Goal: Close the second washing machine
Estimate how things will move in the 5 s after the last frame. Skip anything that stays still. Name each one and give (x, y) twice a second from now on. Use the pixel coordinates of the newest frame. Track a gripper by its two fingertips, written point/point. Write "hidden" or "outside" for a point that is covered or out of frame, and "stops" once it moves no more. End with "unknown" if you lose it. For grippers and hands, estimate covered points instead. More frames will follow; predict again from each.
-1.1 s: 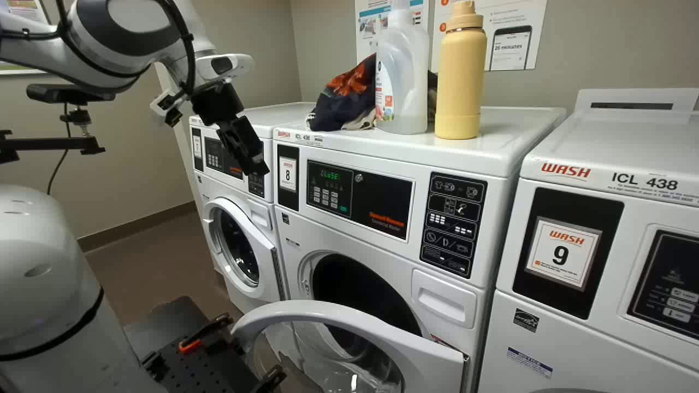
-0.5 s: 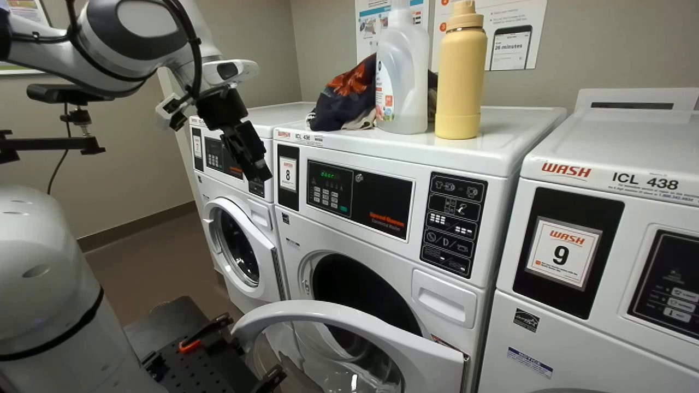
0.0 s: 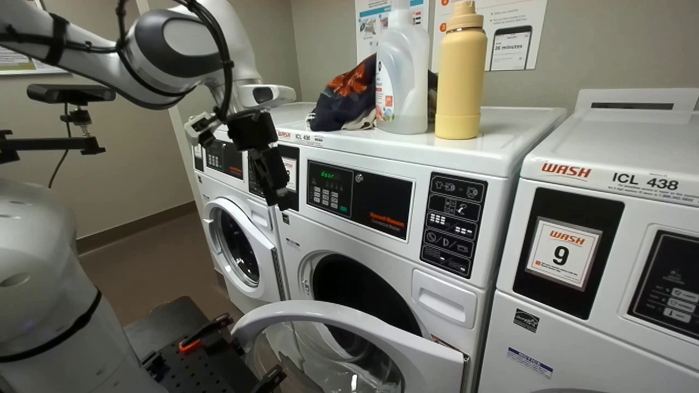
white round washer door: (343, 362) (343, 362) (343, 362) (343, 362) (343, 361) (344, 357) (345, 354) (349, 348) (352, 346) (355, 343) (359, 339)
gripper: (288, 207)/(275, 203) (303, 250)/(292, 235) (323, 289)/(311, 265) (326, 327)/(315, 299) (315, 361)/(306, 330) (299, 374)/(291, 343) (292, 358)/(284, 331) (295, 338)/(285, 315) (292, 331)/(281, 311) (296, 313)/(281, 298) (305, 303)/(289, 292)

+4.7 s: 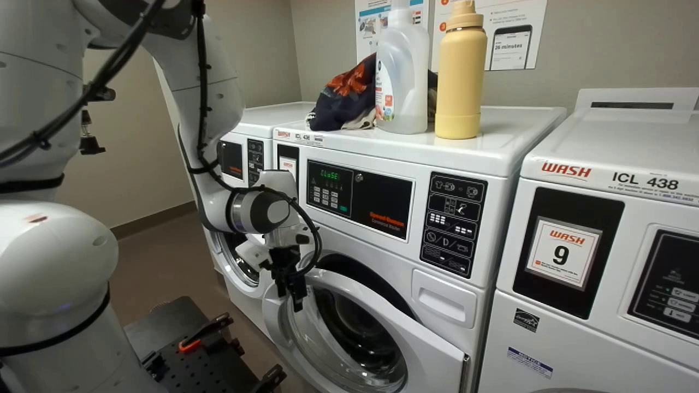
white round washer door: (356, 342) (360, 338) (364, 334) stops
gripper: (299, 309)/(283, 295) (309, 300)/(292, 290) (315, 287)/(297, 279) (317, 282)/(300, 270) (321, 280)/(305, 269) (317, 267)/(301, 257) (315, 265)/(298, 257) (317, 267)/(300, 258) (314, 265)/(297, 256) (314, 253)/(296, 245) (308, 231)/(291, 224)

